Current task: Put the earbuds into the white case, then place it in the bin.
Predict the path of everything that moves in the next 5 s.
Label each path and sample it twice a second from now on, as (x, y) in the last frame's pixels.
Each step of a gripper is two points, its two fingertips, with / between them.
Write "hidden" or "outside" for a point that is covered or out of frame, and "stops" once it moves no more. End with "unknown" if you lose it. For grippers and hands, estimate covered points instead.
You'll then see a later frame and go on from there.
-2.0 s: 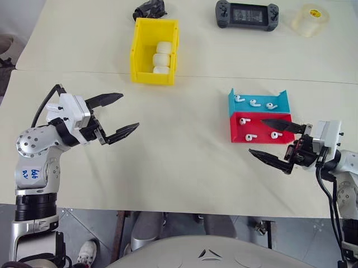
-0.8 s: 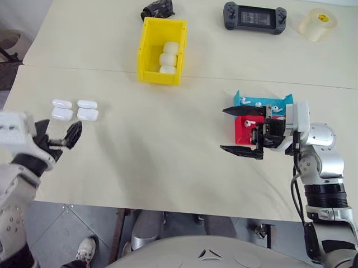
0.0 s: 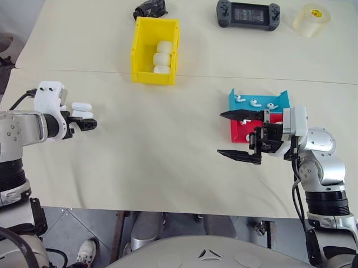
white earbud case: (82, 113) (82, 112) (91, 98) (160, 136) (219, 149) (219, 149) (220, 146) stops
white earbud: (255, 103) (255, 103) (256, 103) (261, 106) stops
white earbud: (239, 99) (240, 99) (240, 99) (246, 101) stops
left gripper: (69, 114)/(97, 123) (72, 115)/(94, 121) (83, 102)/(103, 109) (155, 129)/(169, 149) (218, 135)/(222, 166) (218, 134)/(222, 166) (219, 132)/(223, 164) stops
right gripper: (219, 114)/(217, 151) (219, 115)/(216, 151) (222, 118)/(218, 152) (276, 112)/(262, 143) (318, 130)/(304, 157) (287, 116)/(279, 147) (280, 126)/(277, 154) (276, 131)/(276, 147) (279, 128)/(281, 145) (277, 126)/(280, 143) (277, 130)/(279, 142)

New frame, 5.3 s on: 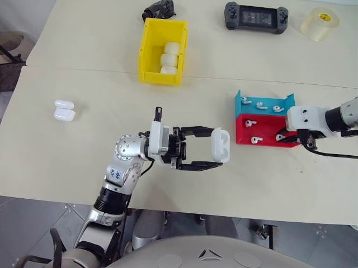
white earbud case: (220, 146) (216, 135) (215, 122) (213, 116) (216, 118) (219, 118) (220, 119) (217, 117) (214, 118) stops
white earbud: (281, 137) (268, 127) (245, 107) (232, 100) (239, 88) (229, 102) (230, 109) (226, 106) (222, 104) (224, 106) (223, 108)
left gripper: (219, 131)/(223, 164) (215, 123)/(220, 153) (213, 114)/(220, 143) (212, 109)/(219, 137) (214, 111)/(221, 140) (216, 112)/(224, 141) (217, 113)/(224, 142) (215, 111)/(222, 139) (212, 112)/(220, 141) stops
right gripper: (277, 133)/(278, 141) (265, 122)/(265, 131) (244, 100)/(239, 109) (232, 93)/(225, 103) (239, 80)/(232, 90) (229, 93)/(222, 103) (230, 100)/(223, 112) (226, 97)/(220, 110) (222, 95)/(216, 107) (224, 97)/(218, 109) (235, 98)/(228, 113)

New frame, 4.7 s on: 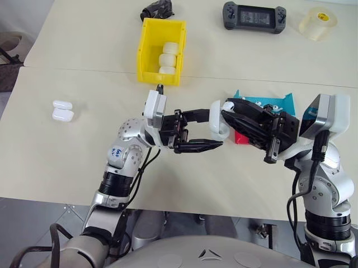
white earbud case: (220, 120) (213, 121) (205, 122) (200, 128) (208, 132) (209, 133) (209, 132) (208, 131) (208, 129) (206, 125) (205, 118)
white earbud: (227, 107) (219, 110) (209, 114) (203, 121) (211, 124) (212, 125) (212, 124) (211, 122) (211, 121) (209, 117) (208, 109)
white earbud: (260, 105) (260, 105) (260, 105) (259, 105) (259, 104) (258, 103) (259, 101) (260, 100) (260, 101) (261, 91) (258, 79)
left gripper: (217, 114)/(223, 143) (211, 115)/(217, 143) (202, 116)/(210, 143) (197, 120)/(206, 148) (205, 124)/(214, 152) (206, 125)/(216, 153) (206, 124)/(216, 152) (205, 122)/(215, 151) (205, 121)/(215, 150) (203, 117)/(214, 145) (202, 111)/(213, 137)
right gripper: (227, 99)/(221, 111) (244, 97)/(236, 116) (265, 96)/(254, 122) (283, 90)/(270, 121) (266, 85)/(258, 109) (258, 94)/(254, 107) (256, 98)/(255, 104) (257, 97)/(257, 104) (257, 98)/(256, 106) (259, 88)/(257, 95) (257, 75)/(254, 83)

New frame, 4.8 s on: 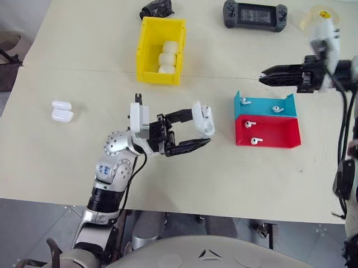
white earbud case: (203, 120) (208, 114) (212, 108) (216, 103) (217, 102) (217, 94) (214, 93) (210, 96) (210, 103) (211, 108) (211, 112)
white earbud: (206, 112) (211, 105) (216, 99) (220, 94) (221, 93) (222, 86) (218, 85) (214, 88) (214, 96) (215, 101) (216, 105)
white earbud: (263, 76) (250, 84) (237, 93) (225, 99) (224, 101) (226, 100) (223, 102) (218, 105) (218, 112) (219, 118) (220, 138)
left gripper: (200, 113)/(211, 140) (204, 107)/(215, 134) (209, 102)/(219, 128) (213, 97)/(223, 123) (213, 96)/(223, 122) (213, 90)/(225, 115) (210, 89)/(222, 114) (206, 92)/(218, 117) (208, 98)/(216, 123) (209, 103)/(216, 129) (210, 107)/(217, 132)
right gripper: (262, 72)/(259, 80) (249, 80)/(247, 87) (237, 89)/(234, 93) (226, 96)/(223, 99) (225, 96)/(222, 101) (226, 103)/(215, 114) (229, 107)/(221, 121) (229, 120)/(226, 128) (220, 128)/(218, 132) (214, 124)/(213, 129) (219, 122)/(217, 126)

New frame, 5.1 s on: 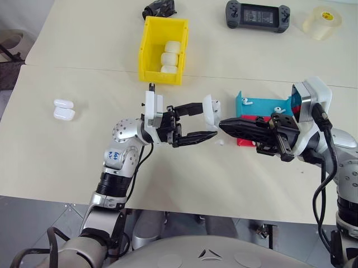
white earbud case: (211, 113) (204, 116) (203, 118) (201, 121) (199, 123) (199, 123) (199, 122) (198, 122) (198, 121) (198, 119) (192, 102)
white earbud: (216, 106) (208, 109) (206, 112) (204, 114) (201, 116) (201, 115) (201, 114) (201, 114) (200, 114) (200, 111) (195, 94)
white earbud: (220, 142) (253, 154) (254, 154) (254, 154) (255, 154) (252, 153) stops
white earbud: (247, 102) (248, 102) hidden hidden (249, 99) (246, 99) (245, 99) (244, 98) (244, 97) (248, 86) (235, 72)
left gripper: (210, 107)/(218, 132) (202, 111)/(210, 135) (200, 113)/(210, 137) (198, 116)/(209, 140) (195, 118)/(207, 142) (195, 117)/(207, 141) (195, 117)/(207, 141) (195, 116)/(207, 140) (195, 116)/(206, 140) (195, 113)/(206, 138) (189, 97)/(201, 121)
right gripper: (220, 121)/(219, 125) (247, 109)/(245, 113) (245, 98)/(243, 110) (244, 87)/(240, 107) (243, 80)/(241, 104) (245, 83)/(243, 107) (244, 90)/(243, 106) (241, 92)/(241, 104) (239, 94)/(239, 102) (244, 83)/(244, 90) (233, 65)/(232, 74)

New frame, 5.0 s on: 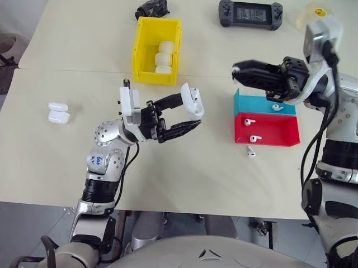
white earbud case: (192, 102) (191, 95) (195, 93) (195, 92) (196, 90) (193, 105) (197, 133) (199, 133) (180, 84) (161, 58) (156, 63)
white earbud: (195, 94) (195, 88) (198, 85) (199, 84) (199, 83) (196, 97) (201, 128) hidden hidden hidden hidden
white earbud: (235, 72) (211, 81) (200, 88) (202, 91) (204, 94) (199, 111) (202, 140) hidden hidden hidden hidden
left gripper: (189, 97)/(201, 121) (188, 92)/(201, 114) (191, 90)/(205, 113) (192, 90)/(206, 112) (192, 89)/(206, 111) (190, 100)/(200, 123) (195, 124)/(197, 148) (196, 123)/(199, 147) (172, 80)/(185, 98) (150, 42)/(171, 54) (152, 34)/(172, 49)
right gripper: (233, 65)/(232, 74) (210, 72)/(209, 80) (200, 79)/(198, 88) (204, 83)/(202, 93) (208, 88)/(206, 98) (229, 87)/(224, 104) (217, 108)/(215, 111) (213, 124)/(212, 127) (237, 115)/(230, 130) (255, 99)/(240, 124) (257, 95)/(238, 121)

